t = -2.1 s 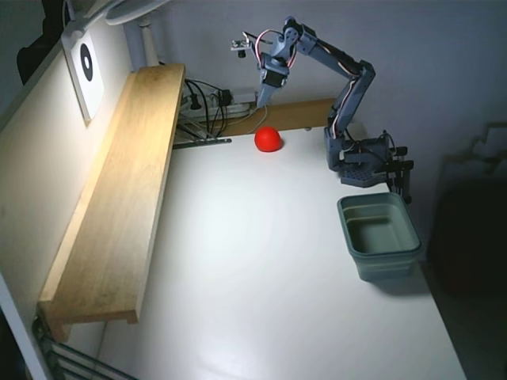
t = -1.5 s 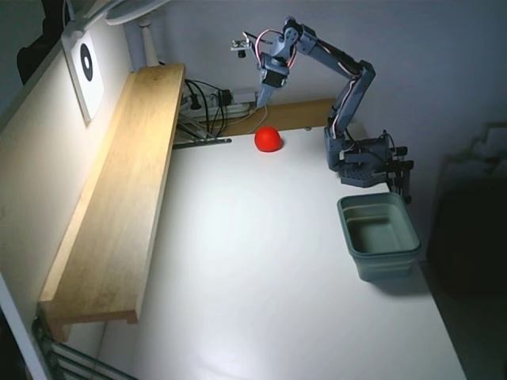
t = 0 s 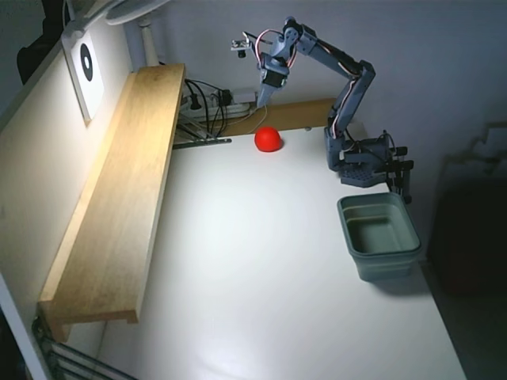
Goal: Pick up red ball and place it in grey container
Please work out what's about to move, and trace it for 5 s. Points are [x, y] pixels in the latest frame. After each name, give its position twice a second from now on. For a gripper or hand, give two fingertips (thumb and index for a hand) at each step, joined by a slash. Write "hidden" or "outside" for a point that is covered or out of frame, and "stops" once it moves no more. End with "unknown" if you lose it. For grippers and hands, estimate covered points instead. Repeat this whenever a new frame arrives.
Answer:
gripper: [258, 108]/[258, 108] [258, 107]/[257, 122] [263, 95]/[252, 109] [279, 82]/[258, 93] [280, 81]/[259, 93] [279, 88]/[258, 99] [269, 89]/[248, 100] [268, 88]/[246, 99] [262, 89]/[240, 99] [260, 97]/[239, 108] [265, 121]/[244, 133]

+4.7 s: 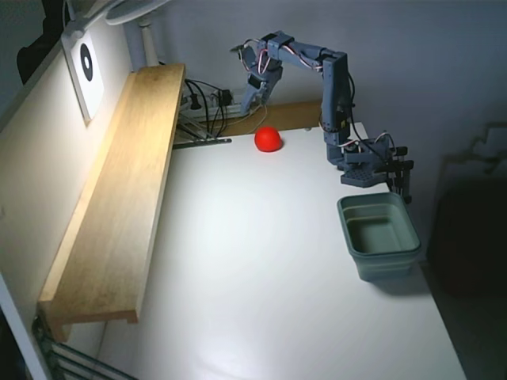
red ball: [268, 139] [268, 139] [268, 140] [268, 136] [265, 117] [262, 99] [255, 79] [240, 79] [224, 98] [231, 123] [258, 144]
gripper: [261, 105]/[240, 116] [266, 129]/[245, 140] [268, 142]/[247, 153] [267, 143]/[253, 151] [267, 135]/[254, 143] [262, 106]/[248, 113] [252, 77]/[237, 84] [238, 81]/[225, 89] [214, 105]/[209, 115] [214, 133]/[220, 143] [243, 158]/[260, 166]

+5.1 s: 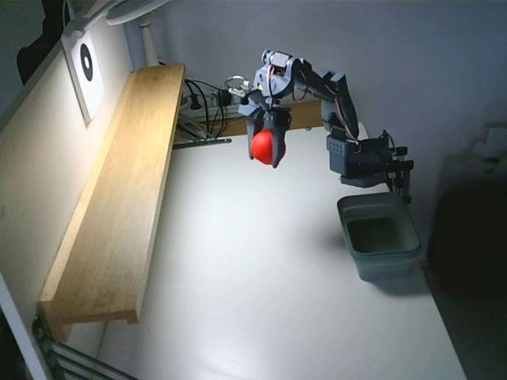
red ball: [268, 147] [328, 158] [372, 158] [369, 173] [363, 199] [371, 217] [376, 224] [364, 224] stops
gripper: [251, 162]/[271, 170] [316, 177]/[345, 179] [360, 178]/[391, 177] [360, 193]/[389, 192] [360, 207]/[401, 206] [360, 209]/[403, 208] [353, 209]/[394, 209] [318, 198]/[351, 202] [279, 176]/[297, 183] [258, 148]/[264, 152] [256, 124]/[256, 126]

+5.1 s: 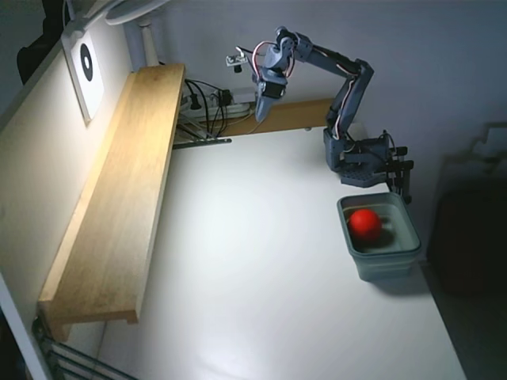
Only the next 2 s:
human hand: outside [486, 185]/[467, 191] [399, 212]/[378, 200] [395, 220]/[374, 198] [427, 194]/[404, 179]
gripper: [256, 121]/[256, 122] [258, 112]/[258, 112] stops

